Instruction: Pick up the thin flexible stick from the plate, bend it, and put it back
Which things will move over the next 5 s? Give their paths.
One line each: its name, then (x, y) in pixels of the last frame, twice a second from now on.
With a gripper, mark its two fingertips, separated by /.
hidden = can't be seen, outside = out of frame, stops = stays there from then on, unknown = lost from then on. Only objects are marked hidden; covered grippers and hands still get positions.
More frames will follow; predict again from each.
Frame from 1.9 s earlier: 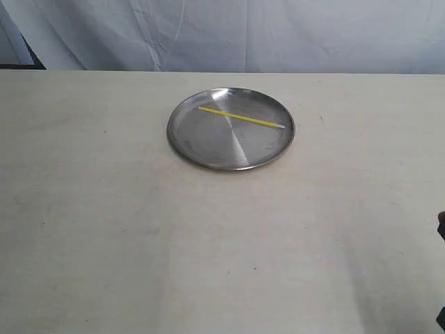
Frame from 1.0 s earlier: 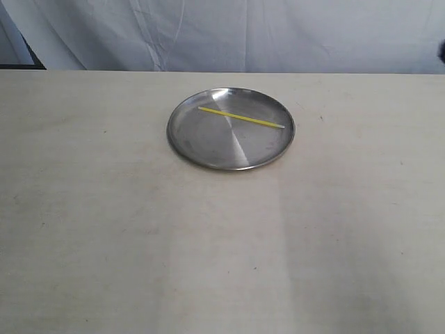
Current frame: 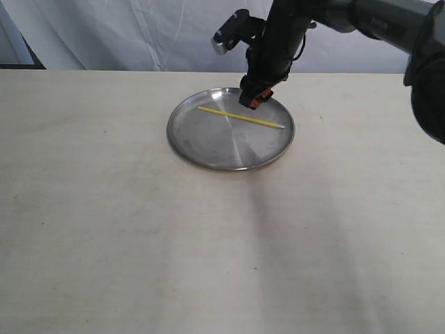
thin yellow flexible stick: (241, 117) (241, 117) (241, 117) (242, 117) (239, 115) (223, 104) (210, 86) (202, 94) (204, 110) (183, 117) (155, 119)
robot's left gripper: outside outside outside outside outside outside outside outside outside (48, 72)/(61, 57) (81, 85)/(105, 54)
robot's right gripper: (252, 107)/(265, 87) (245, 117)/(259, 100) (258, 130)/(272, 118) (261, 133)/(273, 122) (264, 131)/(265, 130) (248, 112)/(249, 112) (234, 93)/(235, 92) (230, 108)/(230, 107) (249, 155)/(250, 154) (221, 156)/(222, 155) (198, 145)/(199, 144)

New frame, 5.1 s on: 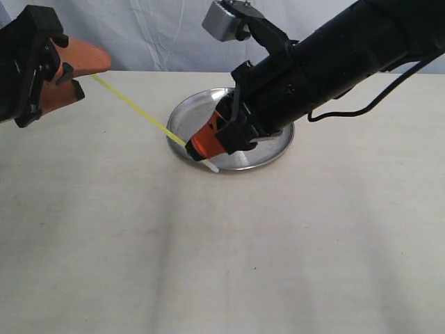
thin yellow flexible stick: (152, 120) (132, 119) (126, 125) (113, 137) (117, 130) (120, 123) (124, 116) (123, 98) (122, 81) (124, 70) (122, 69)
robot's left gripper: (83, 87)/(107, 56) (78, 76)/(98, 53) (89, 67)/(90, 66) (88, 67)/(89, 66) (91, 58)/(93, 57) (98, 56)/(99, 55) (97, 54)/(98, 53) (90, 46)/(91, 44) (84, 46)/(85, 45) (92, 42)/(93, 41) (90, 41)/(91, 40)
robot's right gripper: (191, 150)/(192, 149) (171, 149)/(172, 148) (164, 144)/(165, 143) (156, 154)/(172, 138) (122, 152)/(149, 128) (110, 156)/(141, 132) (131, 155)/(143, 147) (130, 124)/(132, 124) (126, 102)/(128, 102) (126, 88)/(128, 88) (125, 86)/(127, 87)

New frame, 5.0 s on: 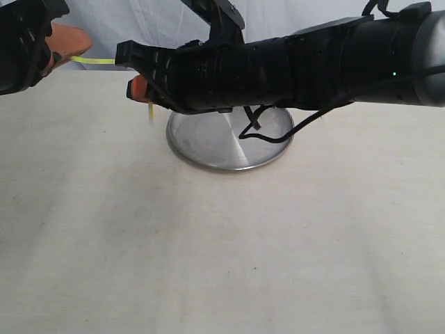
thin yellow flexible stick: (122, 69) (123, 70) (131, 74) (135, 76) (136, 76) (135, 78) (134, 81) (136, 88) (138, 96) (142, 94) (142, 87)
robot's left gripper: (90, 41)/(91, 40) (92, 43)/(93, 42) (105, 52)/(106, 52) (119, 69)/(120, 68) (121, 70)/(122, 70) (123, 75)/(125, 75) (123, 82)/(124, 82) (131, 101)/(132, 101) (134, 113)/(136, 114) (141, 109)/(143, 109) (129, 94)/(130, 94)
robot's right gripper: (125, 86)/(127, 87) (124, 86)/(126, 87) (126, 86)/(127, 87) (132, 82)/(133, 84) (132, 82)/(133, 84) (131, 82)/(133, 84) (132, 82)/(133, 84) (135, 88)/(137, 90) (137, 93)/(139, 94) (143, 93)/(144, 95) (149, 85)/(150, 87)

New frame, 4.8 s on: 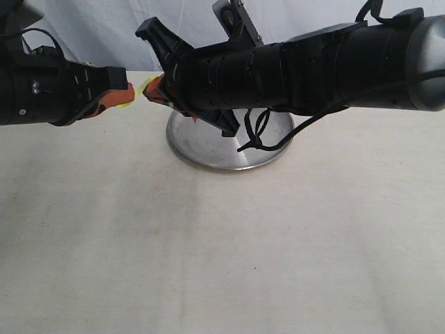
thin yellow flexible stick: (142, 89) (143, 84) (197, 57) (244, 120) (232, 137) (225, 148) stops
robot's left gripper: (135, 98)/(137, 98) (122, 92)/(130, 89) (112, 108)/(143, 102) (107, 154)/(138, 149) (101, 171)/(114, 171) (57, 108)/(57, 108) (53, 106)/(53, 106) stops
robot's right gripper: (149, 86)/(151, 87) (151, 84)/(152, 86) (200, 78)/(202, 79) (235, 88)/(254, 103) (223, 61)/(226, 62) (348, 67)/(348, 67) outside outside outside outside outside

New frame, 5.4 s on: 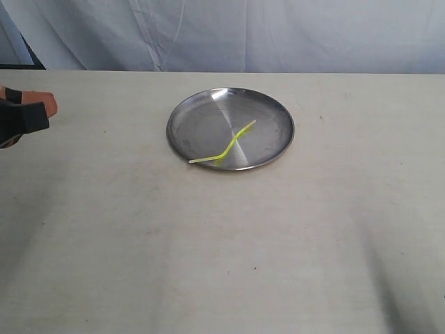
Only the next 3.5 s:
robot's left gripper: (53, 104)/(53, 104) outside outside outside stops

